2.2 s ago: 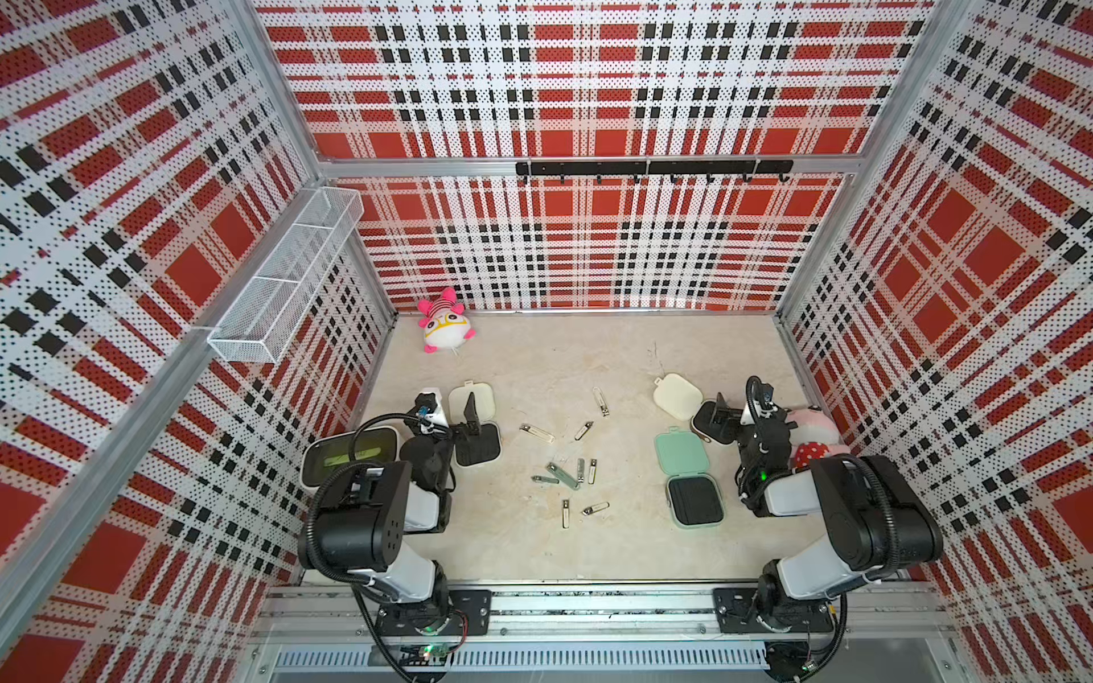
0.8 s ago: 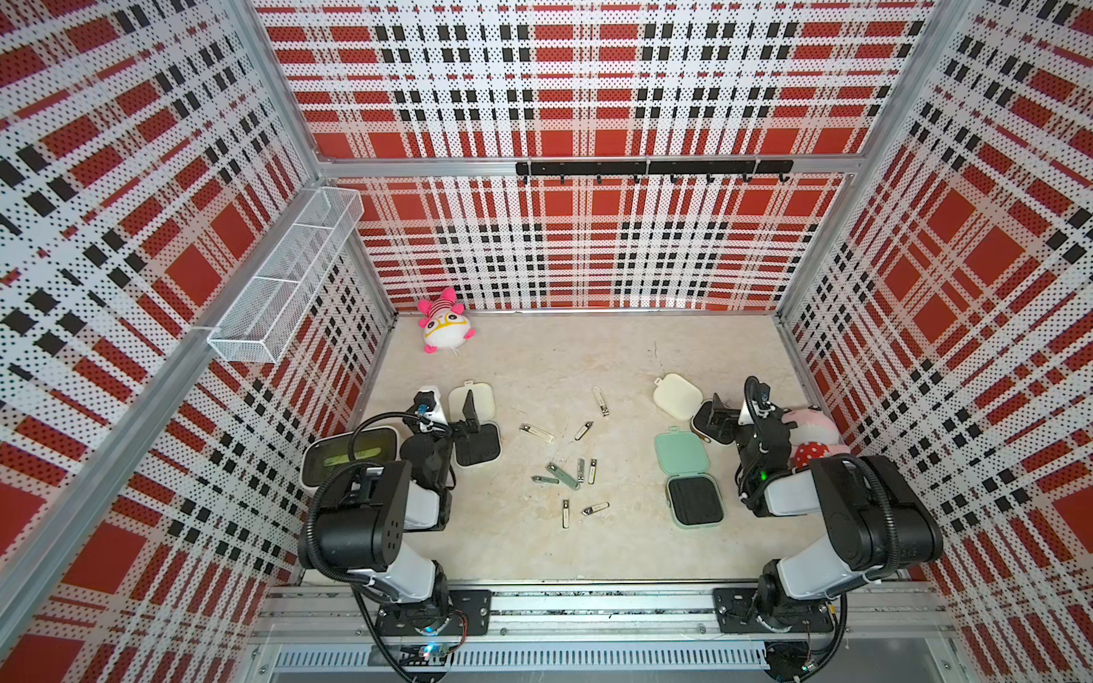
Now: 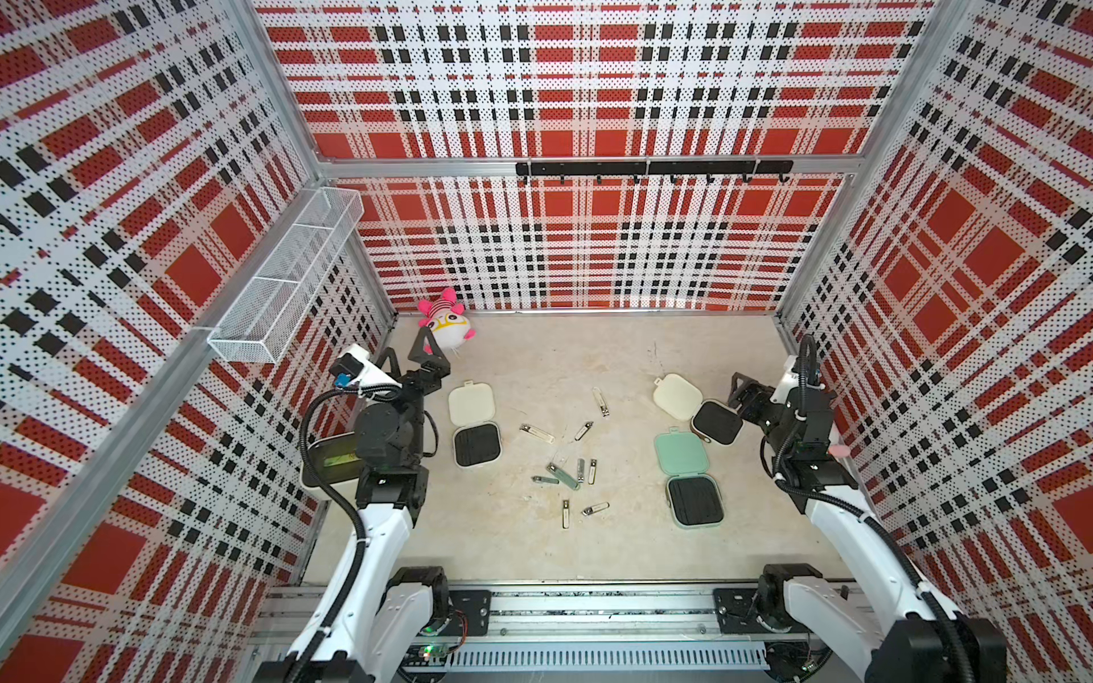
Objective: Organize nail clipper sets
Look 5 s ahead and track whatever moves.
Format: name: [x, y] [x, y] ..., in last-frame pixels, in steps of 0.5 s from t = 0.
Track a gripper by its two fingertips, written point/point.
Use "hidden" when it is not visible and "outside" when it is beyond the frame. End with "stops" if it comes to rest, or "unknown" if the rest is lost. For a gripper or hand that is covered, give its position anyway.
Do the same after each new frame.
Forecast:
large green nail clipper: [562, 475] [562, 475] [562, 475] [562, 475] [562, 475] [562, 475] [563, 475] [571, 470] [601, 468] [673, 489] [688, 494]
robot's left gripper: [390, 349]/[426, 329] [508, 395]/[527, 389] [475, 410]/[494, 398] [436, 431]/[455, 409] [440, 431]/[458, 410] [442, 430]/[460, 409] [445, 430]/[464, 410] [462, 424]/[482, 406] [510, 412]/[533, 400] [615, 426]/[636, 423] [639, 432]/[660, 429]
robot's right gripper: [735, 374]/[767, 388] [637, 434]/[659, 434] [574, 414]/[594, 411] [540, 438]/[559, 428] [543, 460]/[561, 448] [547, 471]/[562, 461] [551, 472]/[563, 464] [555, 464]/[561, 461] [597, 443]/[604, 441] [676, 481]/[684, 482] [695, 482]/[703, 483]

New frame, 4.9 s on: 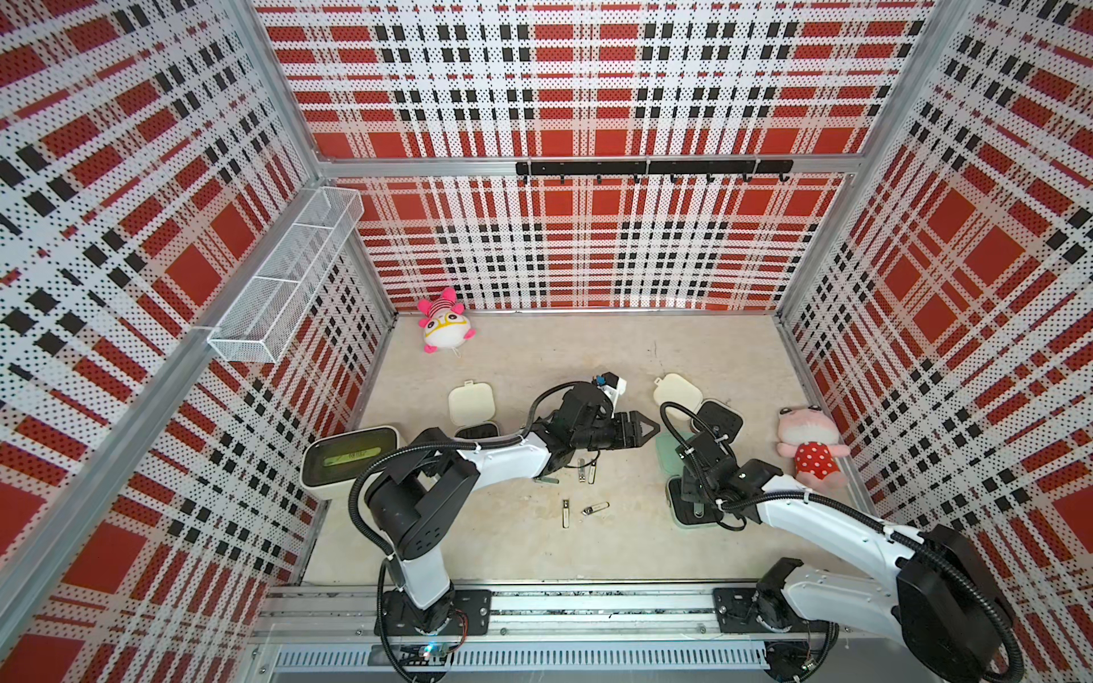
mint green manicure case: [688, 476] [687, 476] [669, 474] [656, 473] stops
large green nail clipper: [688, 493] [685, 495] [670, 492] stops
robot's left gripper: [639, 431]/[659, 428] [641, 431]/[661, 428] [626, 431]/[644, 426] [625, 432]/[642, 427] [637, 422]/[653, 417] [640, 432]/[657, 427] [639, 435]/[656, 429] [639, 434]/[656, 428] [625, 413]/[640, 407] [597, 402]/[611, 394] [588, 400]/[603, 392]
robot's right gripper: [694, 482]/[702, 483] [688, 484]/[696, 485] [665, 479]/[673, 479] [652, 473]/[659, 473] stops

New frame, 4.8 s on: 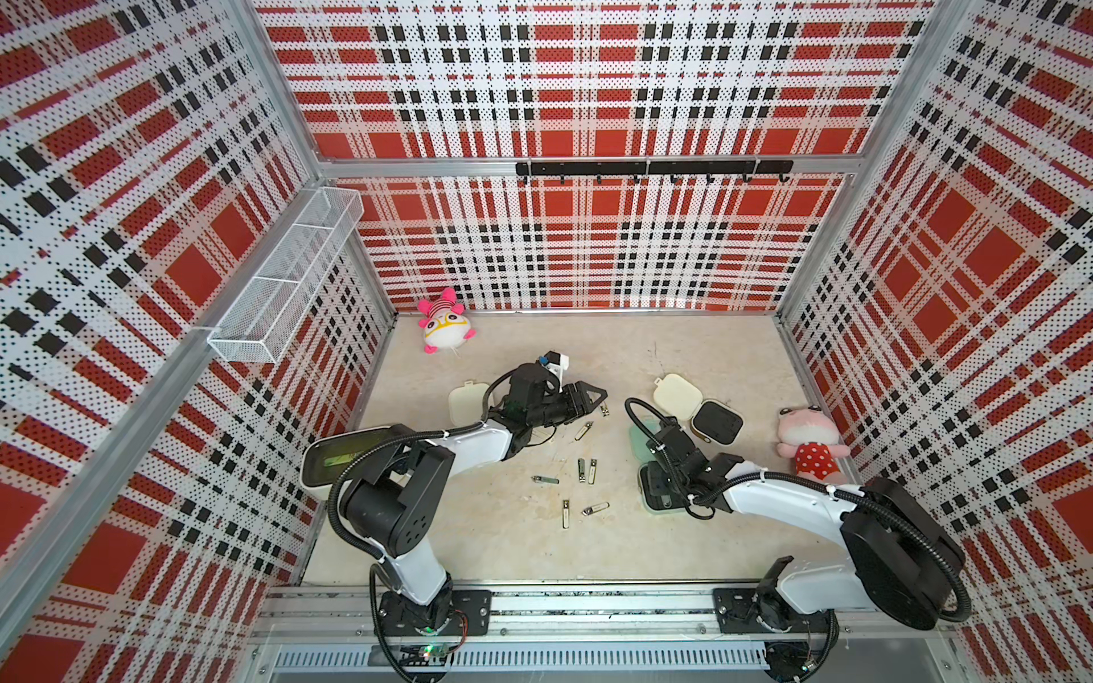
robot's left gripper: [591, 401]/[606, 393] [563, 391]/[580, 383] [469, 407]/[485, 391] [448, 410]/[460, 391] [450, 412]/[463, 393] [450, 412]/[463, 394] [456, 413]/[469, 394] [509, 404]/[526, 390] [610, 408]/[628, 402] [651, 420]/[669, 416] [651, 425]/[668, 421]
robot's right gripper: [658, 473]/[661, 473] [645, 462]/[657, 461] [565, 459]/[584, 449] [530, 478]/[550, 458] [535, 484]/[551, 467] [538, 476]/[547, 468] [539, 472]/[543, 468] [575, 461]/[579, 458] [653, 464]/[658, 463] [669, 474]/[674, 474] [672, 476]/[678, 476]

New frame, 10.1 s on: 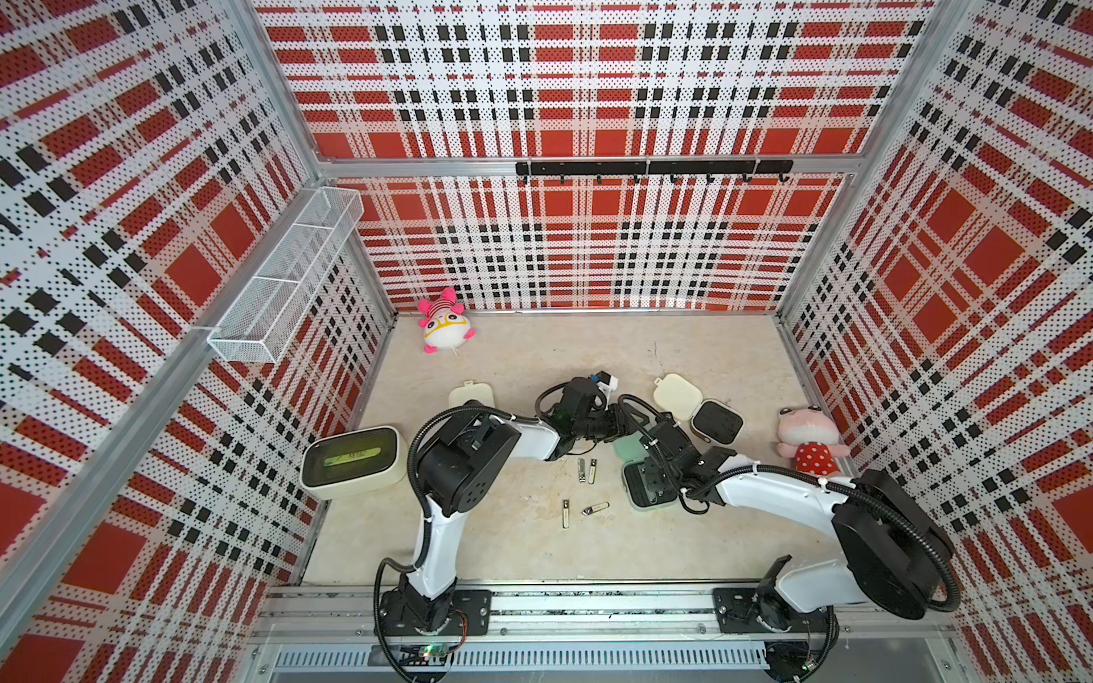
robot's left gripper: [634, 426]/[649, 420] [628, 426]/[643, 419] [626, 422]/[641, 416] [627, 422]/[641, 416] [627, 422]/[641, 416] [627, 421]/[642, 415] [625, 420]/[640, 414] [622, 422]/[636, 415] [620, 419]/[634, 412] stops

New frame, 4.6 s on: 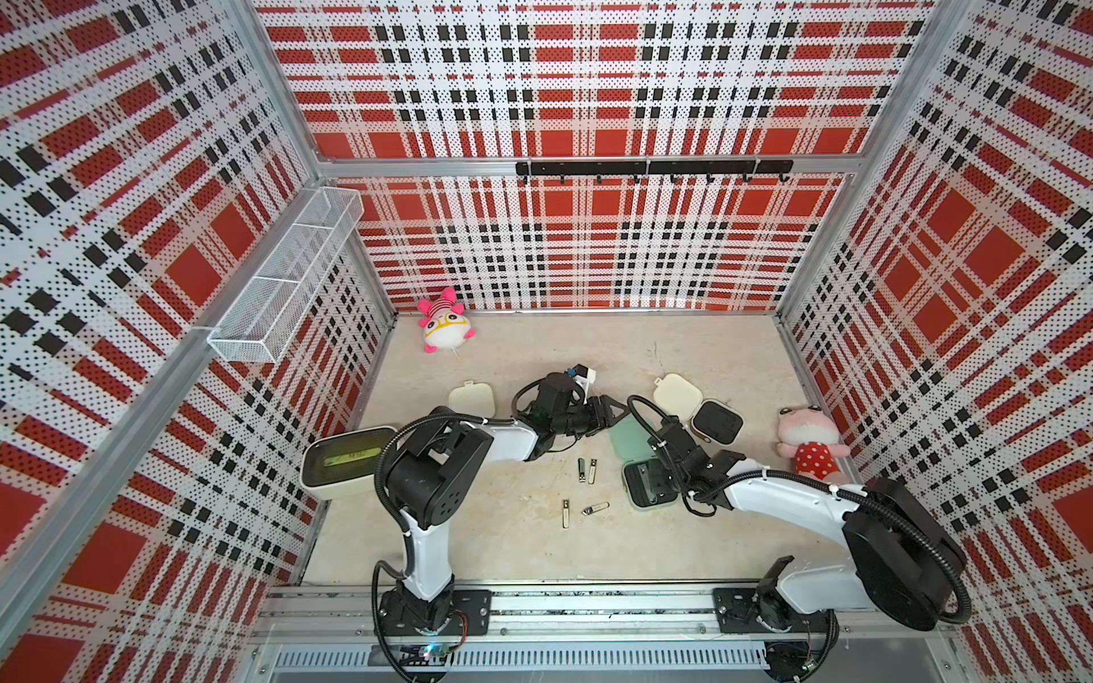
robot's left gripper: [614, 417]/[629, 410] [613, 418]/[627, 411] [613, 418]/[627, 411] [613, 418]/[627, 411] [613, 418]/[627, 411] [612, 419]/[627, 412] [611, 419]/[625, 412] [605, 417]/[619, 410] [531, 394]/[544, 383] [505, 402]/[518, 389] [504, 402]/[518, 389]
robot's right gripper: [658, 473]/[662, 473] [656, 472]/[659, 472] [657, 472]/[659, 472] [659, 475]/[662, 475] [660, 475]/[663, 475] [660, 474]/[663, 474] [661, 476]/[664, 476] [660, 465]/[667, 465] [591, 442]/[604, 439] [564, 451]/[580, 448] [569, 463]/[584, 459]

